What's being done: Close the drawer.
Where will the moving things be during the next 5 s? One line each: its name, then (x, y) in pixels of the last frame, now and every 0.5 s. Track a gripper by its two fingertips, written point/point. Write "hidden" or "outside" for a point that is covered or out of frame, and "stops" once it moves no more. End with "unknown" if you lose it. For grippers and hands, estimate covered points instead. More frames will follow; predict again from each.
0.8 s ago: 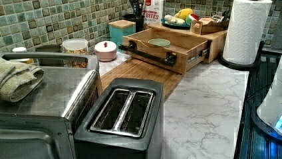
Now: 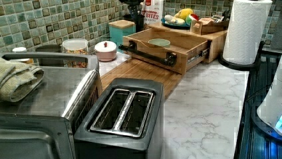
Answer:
wooden drawer with black handle: (164, 50) (164, 50) (164, 50) (164, 50) (164, 50) (164, 50) (164, 50) (165, 49) (167, 49) (170, 47) (177, 44)
black robot gripper: (139, 20)/(136, 19) (134, 32)/(131, 30) (129, 43)/(127, 41) (126, 54)/(123, 53) (128, 63)/(126, 63) (131, 69)/(128, 69) (133, 61)/(130, 60) (139, 60)/(136, 59) (142, 59)/(140, 58) (147, 58)/(144, 57) (157, 53)/(154, 52)

